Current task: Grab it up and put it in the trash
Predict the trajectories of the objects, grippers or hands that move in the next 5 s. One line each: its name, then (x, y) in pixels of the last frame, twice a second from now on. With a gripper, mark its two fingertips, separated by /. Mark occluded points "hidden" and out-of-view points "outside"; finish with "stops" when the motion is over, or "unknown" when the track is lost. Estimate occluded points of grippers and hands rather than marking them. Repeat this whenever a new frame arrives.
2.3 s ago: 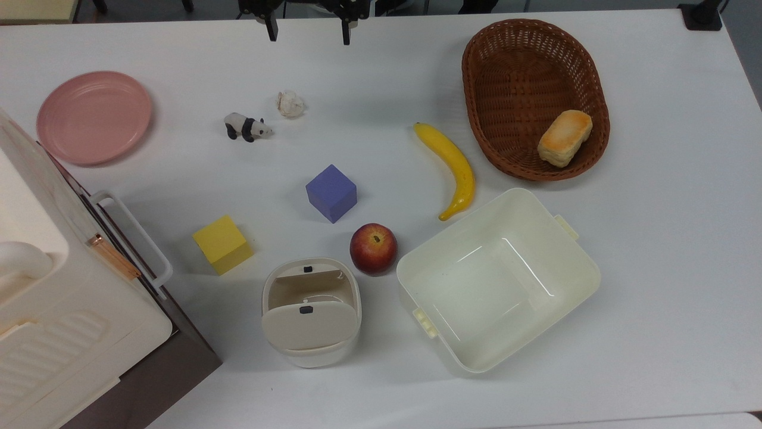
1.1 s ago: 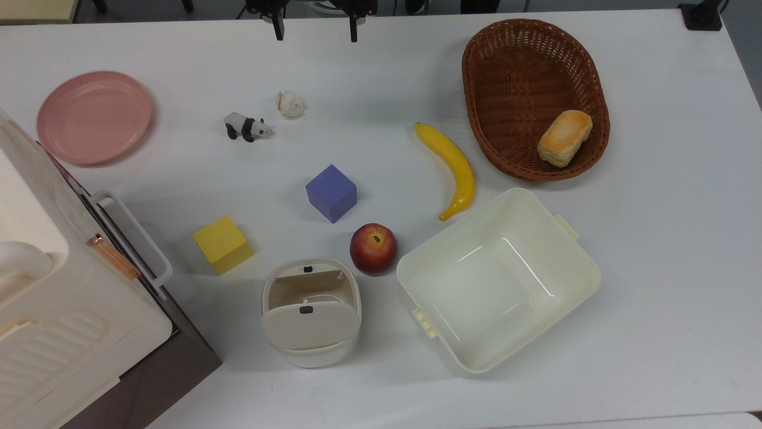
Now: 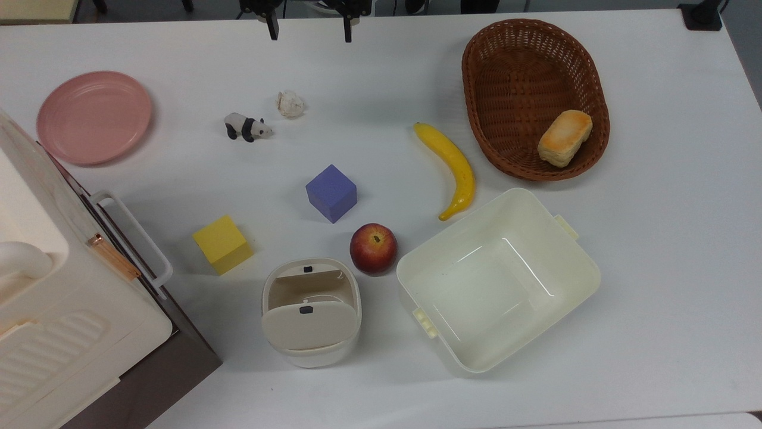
gripper: (279, 36)/(346, 38) (279, 36)/(346, 38) (279, 37)/(346, 39) (268, 18)/(332, 24) (264, 27)/(321, 35) (238, 21)/(289, 32) (224, 35)/(271, 48) (244, 64)/(291, 78) (244, 72)/(291, 86) (251, 78)/(298, 91) (259, 88)/(306, 101)

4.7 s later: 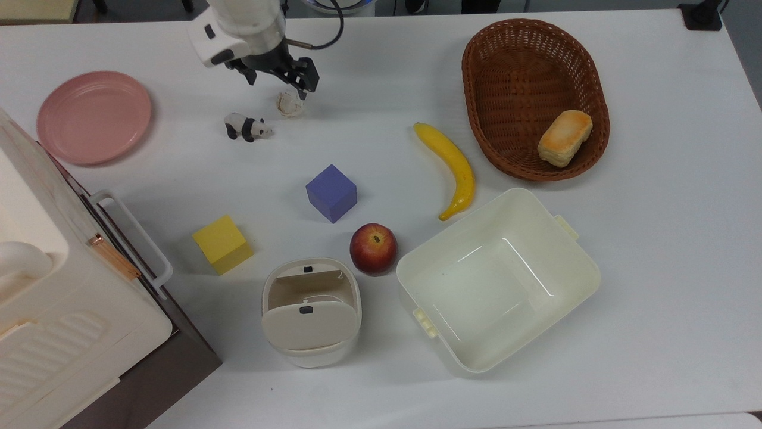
crumpled white paper ball: (290, 105) (290, 105) (290, 105) (290, 105) (290, 105) (290, 105) (290, 105) (289, 105) (285, 106) (281, 117) (278, 136)
gripper: (256, 82)/(302, 95) (260, 92)/(307, 105) (257, 94)/(303, 107) (252, 92)/(298, 106) (260, 96)/(305, 108) (268, 100)/(314, 113) (270, 98)/(314, 110) (272, 104)/(308, 113) (284, 110)/(293, 112) (274, 124)/(284, 127) (277, 134)/(289, 137)

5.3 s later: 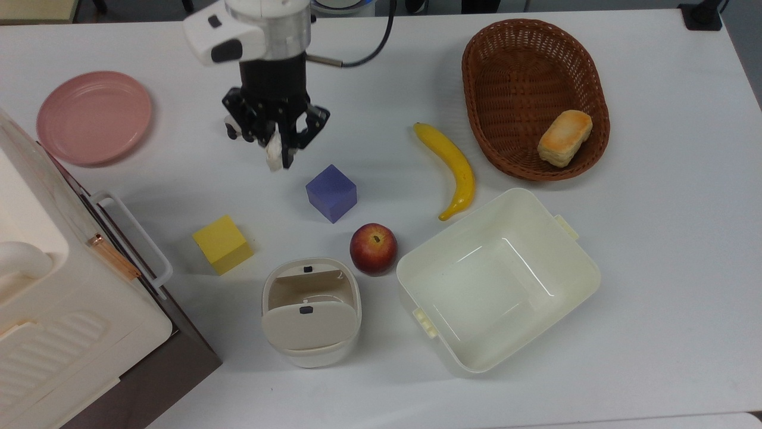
crumpled white paper ball: (275, 150) (279, 206) (291, 244) (297, 265) (300, 279) hidden hidden hidden hidden hidden hidden
gripper: (274, 159)/(286, 162) (277, 219)/(289, 222) (290, 260)/(303, 262) (294, 280)/(311, 282) (296, 292)/(313, 294) (278, 287)/(328, 292) (273, 284)/(337, 290) (265, 267)/(331, 273) (246, 150)/(313, 162) (260, 66)/(325, 80) (256, 37)/(320, 49)

